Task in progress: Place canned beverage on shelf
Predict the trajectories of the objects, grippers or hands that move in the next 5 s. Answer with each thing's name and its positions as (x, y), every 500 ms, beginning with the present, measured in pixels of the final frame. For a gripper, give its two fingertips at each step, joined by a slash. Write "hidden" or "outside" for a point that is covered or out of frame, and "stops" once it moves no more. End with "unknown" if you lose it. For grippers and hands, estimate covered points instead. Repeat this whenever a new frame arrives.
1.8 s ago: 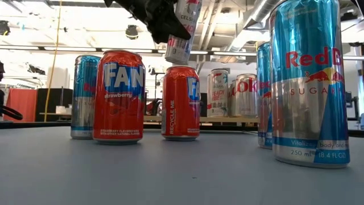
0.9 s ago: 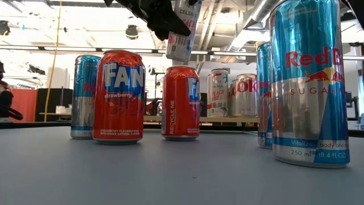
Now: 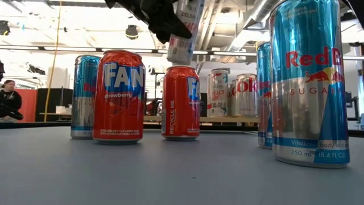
white Celsius Peach Vibe can: (185, 28) (186, 28) (187, 28) (190, 31) (205, 43) (212, 53) (221, 65) (224, 80) (224, 88) stops
robot's left gripper: (190, 39)/(189, 31) (191, 37)/(191, 27) (190, 39)/(190, 28) (184, 43)/(183, 29) (168, 36)/(167, 19) outside (137, 1)/outside stops
robot's right gripper: (190, 0)/(185, 9) (193, 4)/(189, 10) (193, 4)/(189, 10) (195, 6)/(191, 12) (208, 25)/(205, 30) (213, 34)/(212, 40) (222, 45)/(220, 51) (223, 66)/(222, 70) (223, 70)/(222, 73) (225, 73)/(223, 77) (226, 73)/(225, 77)

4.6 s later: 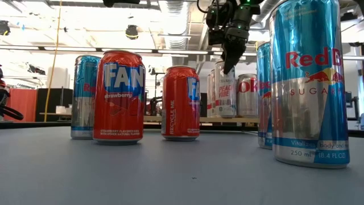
robot's left gripper: (138, 2)/outside (138, 1)/outside (138, 1)/outside outside outside (176, 23)/(174, 6) (188, 40)/(183, 27) (191, 56)/(184, 46) (189, 74)/(180, 68) (187, 45)/(184, 32) outside
robot's right gripper: (225, 73)/(224, 77) (225, 72)/(224, 76) (231, 71)/(229, 76) (233, 44)/(233, 50) outside outside outside outside outside outside outside/(223, 7)

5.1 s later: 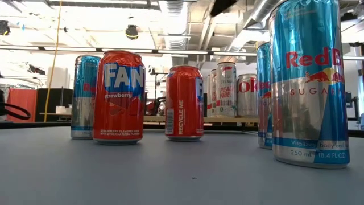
red strawberry Fanta can: (184, 103) (184, 103) (184, 103) (184, 103) (186, 103) (186, 103) (181, 91) (176, 76) (185, 75) (195, 89) (198, 98)
robot's right gripper: outside/(213, 14) (206, 43)/(189, 49) (191, 48)/(169, 44) (192, 68)/(169, 64) (197, 82)/(171, 79) (197, 82)/(178, 81) (184, 65)/(177, 70) (171, 51)/(175, 54) (185, 61)/(189, 62) (189, 76)/(192, 75) (193, 84)/(195, 82)

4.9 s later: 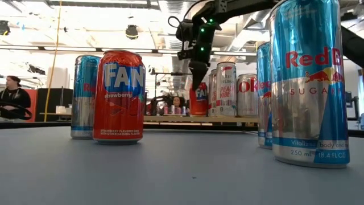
robot's left gripper: outside outside outside outside outside outside outside outside outside outside (132, 23)/(139, 14)

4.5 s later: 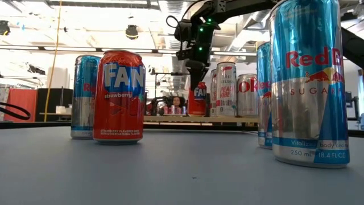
robot's left gripper: outside (132, 23)/(139, 14) (155, 23)/(164, 15) (193, 42)/(199, 27) (145, 13)/(150, 2) (133, 1)/(133, 1) (137, 0)/outside stops
robot's right gripper: (192, 87)/(197, 84) (197, 88)/(200, 85) (195, 87)/(199, 85) (192, 86)/(196, 85) (188, 85)/(192, 84) (191, 86)/(196, 86) (192, 86)/(196, 84) (194, 87)/(198, 84) (197, 88)/(202, 86) (194, 88)/(200, 84) (196, 79)/(198, 73)

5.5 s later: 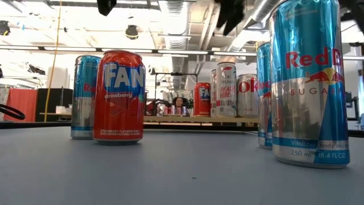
robot's left gripper: outside outside outside outside outside outside outside outside outside (139, 3)/(139, 2) (139, 5)/(140, 4)
robot's right gripper: (215, 32)/(221, 37) (220, 25)/(227, 29) (205, 61)/(205, 61) (200, 76)/(200, 76) (199, 76)/(199, 76) (200, 76)/(200, 76) (198, 82)/(198, 82) (196, 82)/(196, 82) (204, 56)/(204, 56) outside outside

